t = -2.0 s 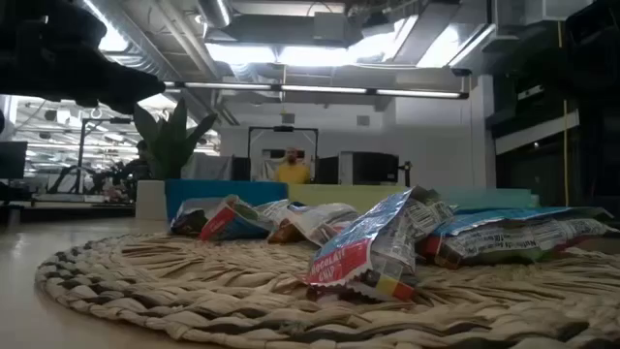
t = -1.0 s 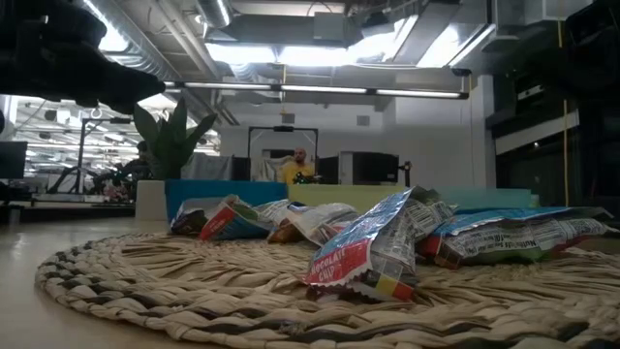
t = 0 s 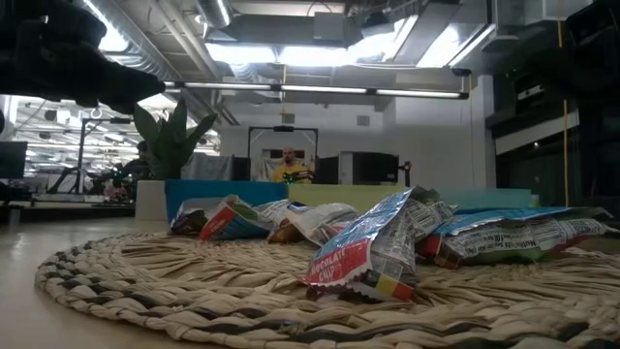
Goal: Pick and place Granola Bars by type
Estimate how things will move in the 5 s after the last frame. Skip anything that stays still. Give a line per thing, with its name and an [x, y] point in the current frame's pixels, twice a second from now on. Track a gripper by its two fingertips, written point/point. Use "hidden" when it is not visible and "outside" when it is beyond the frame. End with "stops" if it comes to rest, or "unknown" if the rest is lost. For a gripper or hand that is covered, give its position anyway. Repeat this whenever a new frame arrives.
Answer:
robot's left gripper: [164, 86]/[157, 82] [164, 86]/[157, 82] [164, 86]/[157, 82] [164, 86]/[157, 82] [170, 88]/[165, 84] [173, 66]/[171, 60] [171, 63]/[172, 58] [171, 68]/[172, 62] [172, 76]/[173, 71] [173, 87]/[173, 82] [173, 87]/[173, 82]
robot's right gripper: [531, 63]/[528, 65] [531, 63]/[528, 65] [531, 63]/[528, 65] [531, 63]/[528, 65] [526, 62]/[523, 63] [497, 30]/[496, 32] [493, 5]/[489, 13] outside/[466, 7] outside/[463, 31] [470, 91]/[494, 119] [477, 175]/[508, 185]

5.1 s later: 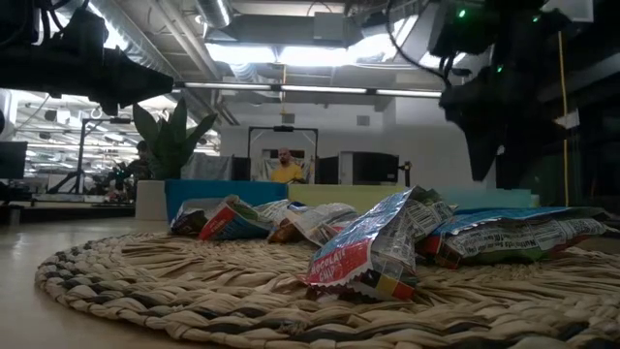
small orange and blue granola bar: hidden hidden hidden hidden [480, 160] [427, 71] [395, 24] [385, 38] [374, 61] [363, 102] [354, 157]
chocolate chip granola bar: [379, 246] [379, 246] [388, 246] [394, 245] stops
round woven placemat: [354, 286] [354, 286] [364, 285] [371, 284] stops
robot's right gripper: [478, 186]/[508, 194] [469, 225]/[495, 226] [478, 241]/[494, 240] [483, 230]/[491, 230] [470, 170]/[478, 173] [412, 79]/[416, 86] [387, 10]/[390, 17] [374, 36]/[377, 43] [367, 52]/[370, 57] [357, 113]/[360, 117] [347, 159]/[351, 163]

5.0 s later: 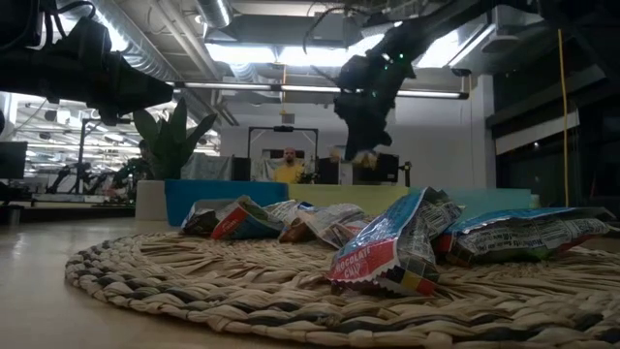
small orange and blue granola bar: [354, 157] [362, 192] hidden hidden hidden hidden hidden hidden hidden hidden hidden
robot's right gripper: [347, 159]/[351, 163] [354, 193]/[359, 196] [359, 201]/[364, 204] [357, 201]/[363, 204] [350, 194]/[359, 200] [342, 168]/[352, 173] [350, 127]/[361, 133] [387, 53]/[400, 64] [396, 25]/[411, 41] [382, 61]/[400, 71] [375, 99]/[400, 105]

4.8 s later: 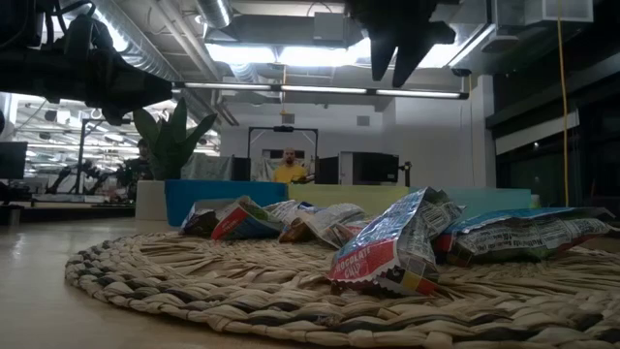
small silver granola bar: hidden hidden hidden hidden hidden hidden [364, 70] [363, 38] [373, 15] [406, 31] [442, 68]
robot's right gripper: [378, 83]/[397, 90] [409, 157]/[443, 153] [383, 200]/[426, 203] [382, 231]/[428, 235] [393, 232]/[416, 234] [377, 209]/[387, 211] [364, 123]/[372, 126] [367, 29]/[373, 33] [372, 24]/[378, 28] [402, 29]/[407, 31] [441, 74]/[446, 74]

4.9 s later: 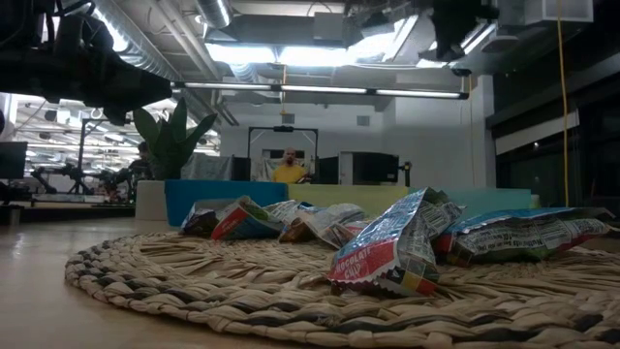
small silver granola bar: [442, 55] [444, 118] [447, 180] [445, 188] hidden hidden hidden hidden hidden hidden hidden
robot's right gripper: [443, 61]/[448, 61] [419, 141]/[423, 142] [447, 186]/[451, 187] [445, 195]/[449, 195] [443, 195]/[450, 195] [435, 193]/[447, 193] [414, 164]/[424, 167] [386, 93]/[394, 108] [396, 17]/[395, 47] outside/[419, 1] [492, 31]/[476, 72]

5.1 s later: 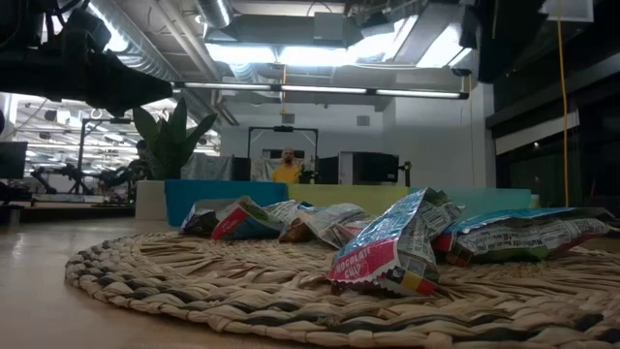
blue granola bar with nutrition label: [523, 236] [523, 236] [523, 236] [523, 236] [526, 233] [534, 205] [503, 117] [416, 53] [356, 63] [296, 72] [266, 64]
chocolate chip granola bar: [395, 244] [395, 244] [395, 244] [395, 244] [395, 245] [392, 244] [387, 238] [429, 257] stops
robot's right gripper: [500, 49]/[484, 87] [516, 89]/[490, 127] [550, 225]/[505, 218] [552, 266]/[511, 248] [541, 260]/[520, 251] [566, 226]/[558, 224] [523, 132]/[518, 134] [413, 61]/[414, 66] [321, 65]/[323, 68] [295, 96]/[297, 99] [263, 75]/[264, 78]

